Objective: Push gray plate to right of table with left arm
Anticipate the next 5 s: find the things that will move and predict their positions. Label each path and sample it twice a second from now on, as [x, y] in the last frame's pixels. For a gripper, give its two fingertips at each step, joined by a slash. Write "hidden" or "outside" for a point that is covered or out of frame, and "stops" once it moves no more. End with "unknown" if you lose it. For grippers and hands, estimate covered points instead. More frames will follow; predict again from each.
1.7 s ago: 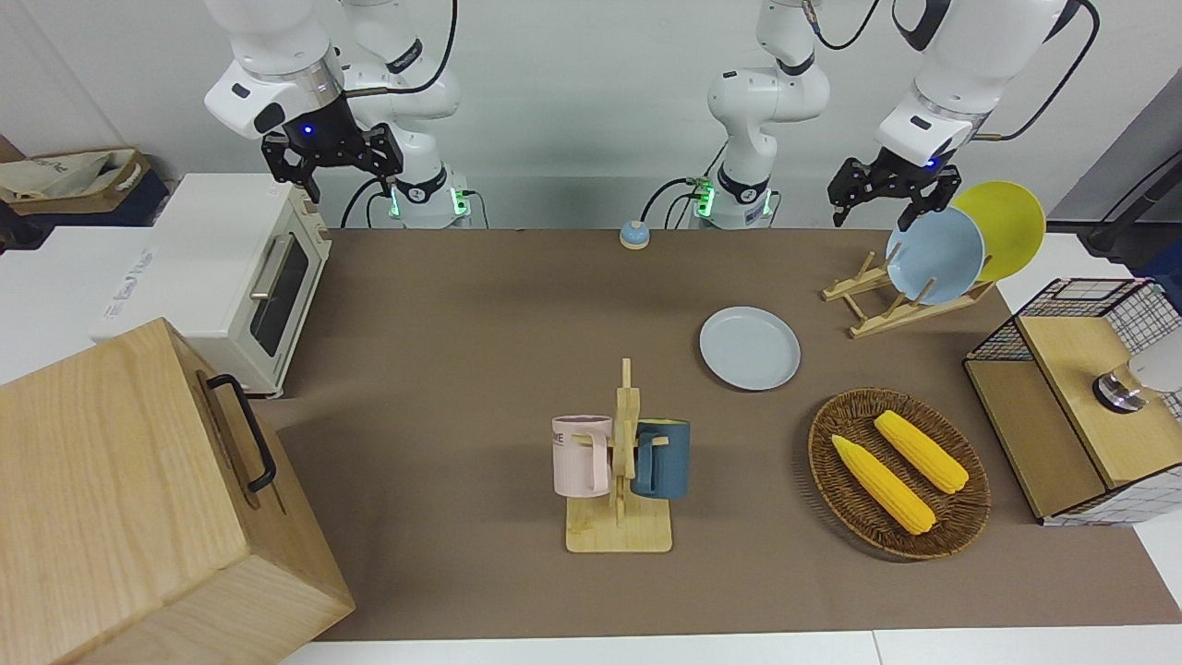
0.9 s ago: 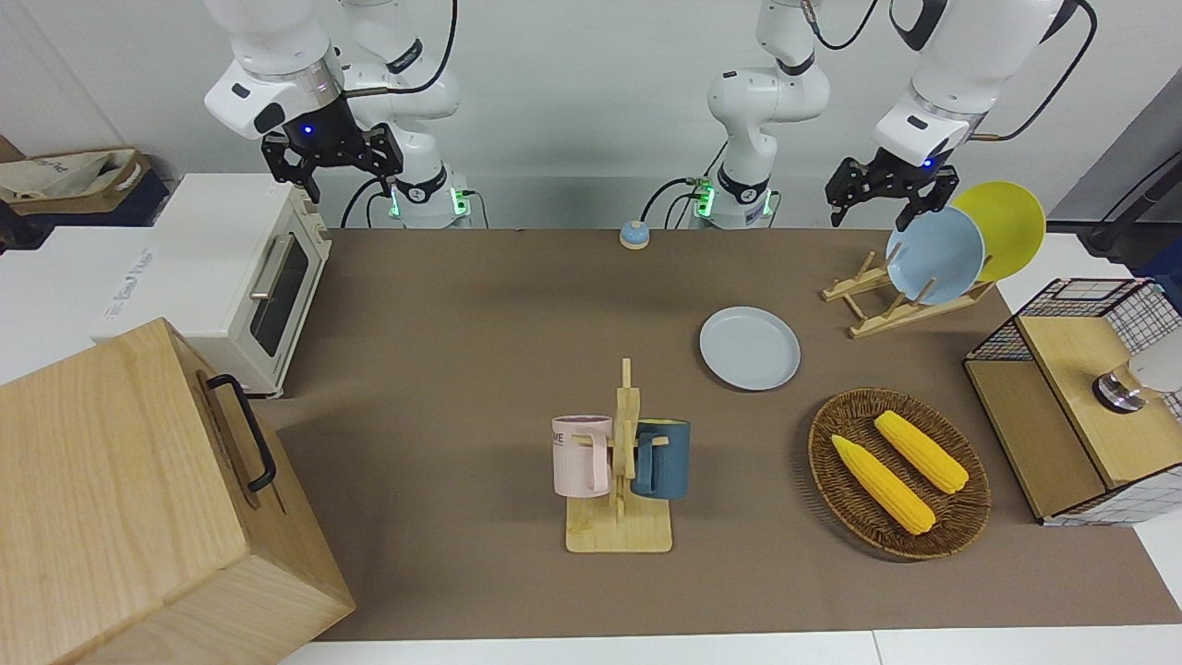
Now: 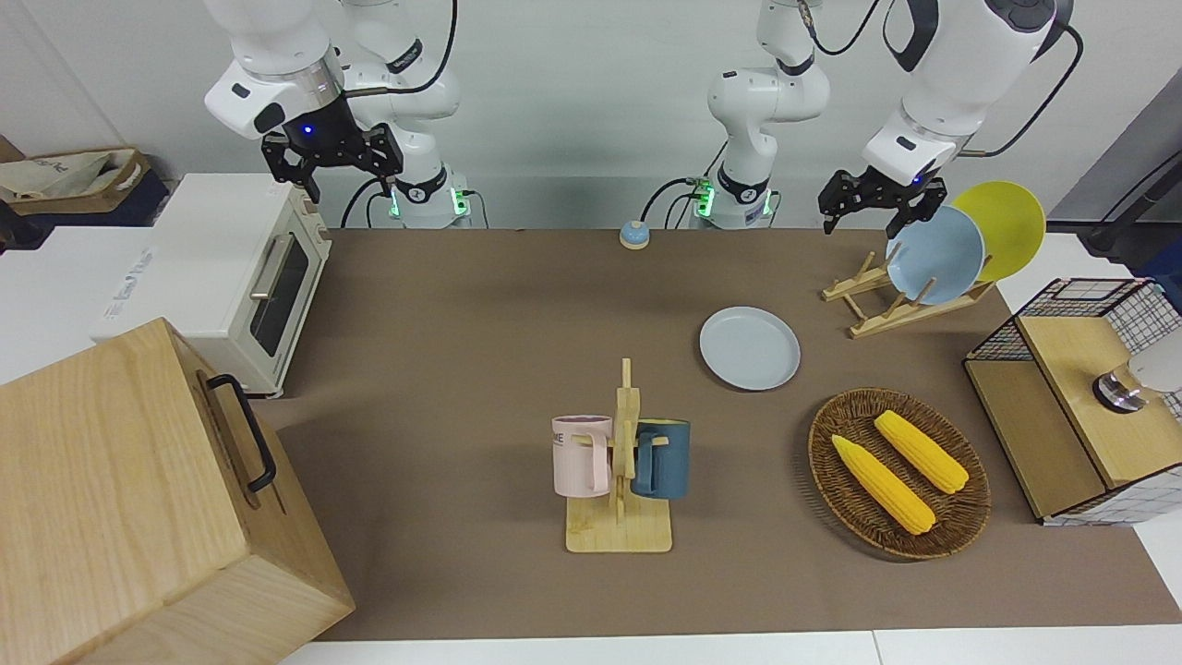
robot's left gripper: [828, 230]/[887, 234] [820, 246]/[877, 250] [811, 259]/[866, 262] [803, 282]/[855, 284] [797, 298]/[847, 297] [788, 308]/[836, 307] [778, 322]/[824, 321] [771, 335]/[816, 335] [769, 341]/[814, 341] [768, 344]/[812, 344] [776, 349]/[804, 349]

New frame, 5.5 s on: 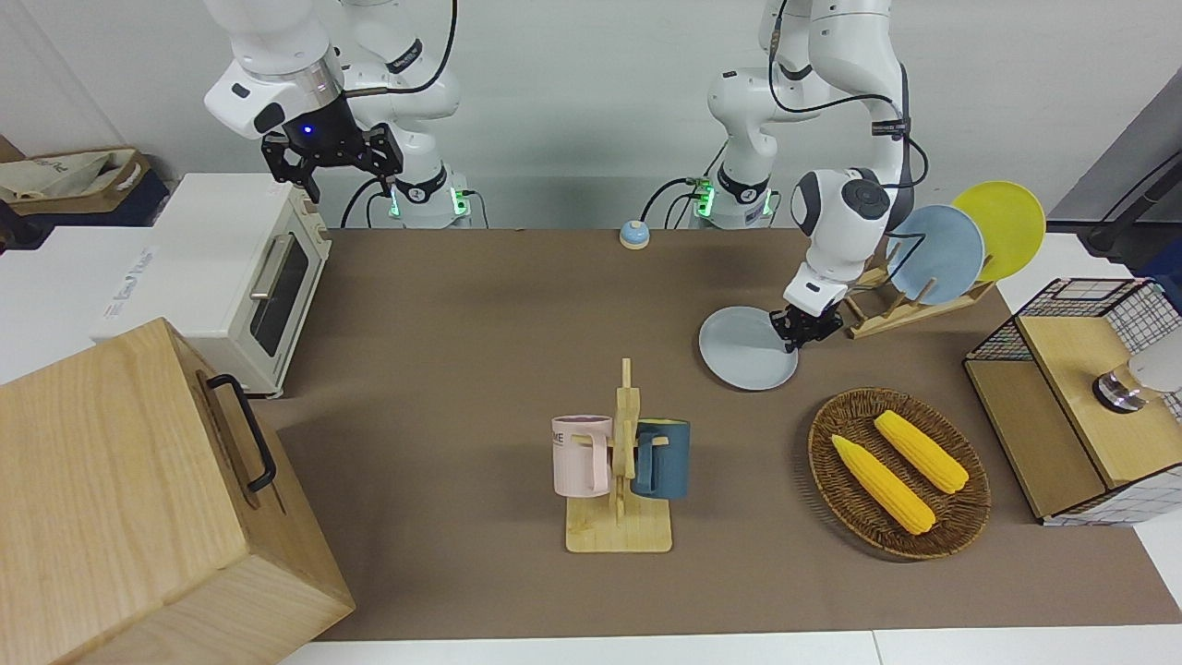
gray plate: [748, 347] [747, 347] [735, 348] [716, 349] [696, 348] [671, 346] [640, 344] [609, 341] [579, 338] [550, 335] [521, 332]
robot's left gripper: [789, 350]/[793, 350] [790, 350]/[792, 350] [776, 350]/[776, 350] [760, 349]/[760, 349] [740, 348]/[741, 348] [715, 345]/[715, 345] [680, 341]/[680, 341] [653, 336]/[653, 336] [623, 333]/[623, 333] [594, 327]/[594, 327] [564, 327]/[564, 326]

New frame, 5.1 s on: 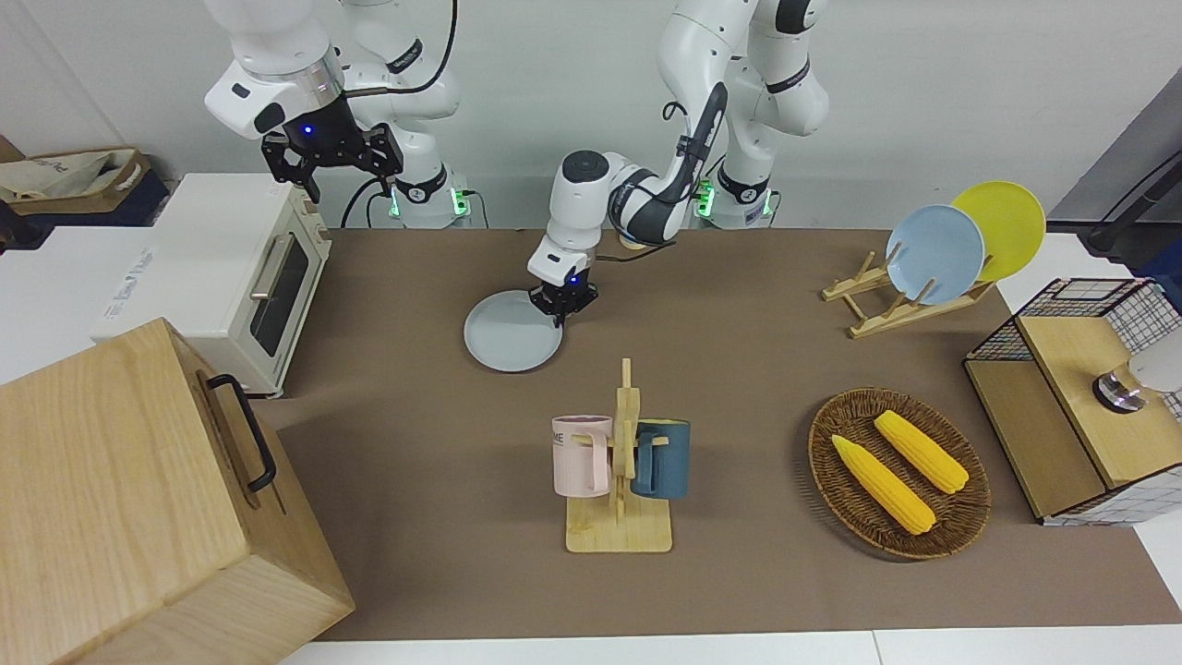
robot's left gripper: [557, 327]/[557, 327] [544, 330]/[545, 330] [540, 332]/[549, 331] [522, 332]/[564, 327] [530, 332]/[574, 327] [565, 327]/[611, 322] [612, 315]/[660, 313] [665, 298]/[715, 297] [727, 282]/[779, 284] [800, 254]/[855, 258] [846, 230]/[904, 234]

